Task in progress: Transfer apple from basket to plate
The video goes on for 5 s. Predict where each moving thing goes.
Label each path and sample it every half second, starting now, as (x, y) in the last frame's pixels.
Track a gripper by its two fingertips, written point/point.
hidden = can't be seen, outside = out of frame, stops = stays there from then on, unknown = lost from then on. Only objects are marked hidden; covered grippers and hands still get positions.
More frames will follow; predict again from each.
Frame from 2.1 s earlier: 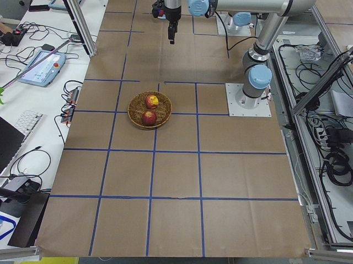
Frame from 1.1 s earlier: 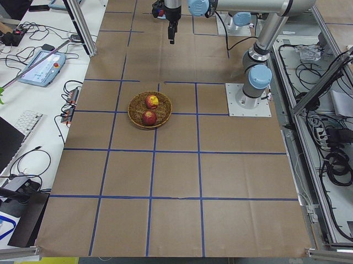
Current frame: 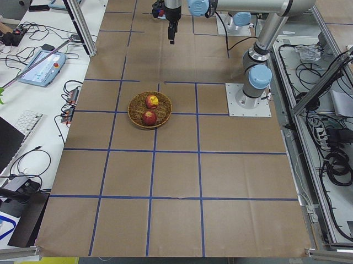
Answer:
red-yellow apple: (152, 102) (152, 102) (152, 102) (152, 102) (152, 102) (152, 102) (152, 102) (152, 102) (153, 102) (153, 91) (155, 75)
robot's left gripper: (173, 44)/(175, 33) (172, 44)/(175, 33) (173, 47)/(176, 37) (160, 66)/(167, 56) (151, 87)/(160, 77) (147, 97)/(157, 88) (146, 103)/(156, 94) (147, 106)/(157, 96) (149, 106)/(158, 98) (147, 103)/(153, 97) (143, 83)/(148, 77)

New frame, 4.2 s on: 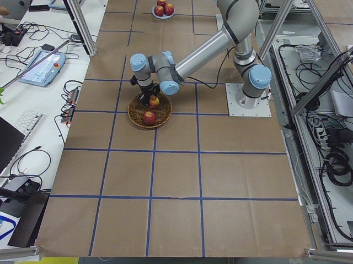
red-yellow apple: (153, 102) (154, 85) (155, 69) (156, 52) (159, 50) stops
robot's left gripper: (150, 105)/(157, 99) (145, 98)/(150, 92) (145, 72)/(149, 67) (153, 56)/(156, 51) (158, 53)/(160, 48) (158, 55)/(161, 51) (157, 55)/(161, 48) (155, 52)/(159, 44) (154, 43)/(158, 34) (162, 41)/(168, 32) (167, 41)/(172, 31)
robot's right gripper: outside outside outside outside outside outside outside outside outside (165, 1)/outside (162, 22)/(164, 14)

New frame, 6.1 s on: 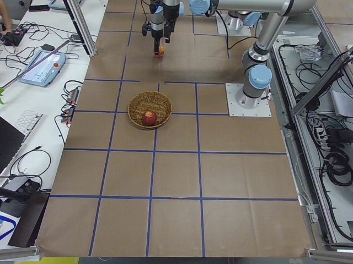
red-yellow apple: (159, 51) (157, 49) (157, 39) (160, 17) hidden hidden hidden hidden hidden hidden hidden
robot's right gripper: (157, 54)/(159, 46) (159, 56)/(160, 49) (154, 44)/(155, 39) (153, 11)/(153, 7) outside (166, 0)/outside (165, 2)/outside (165, 3)/outside outside outside outside

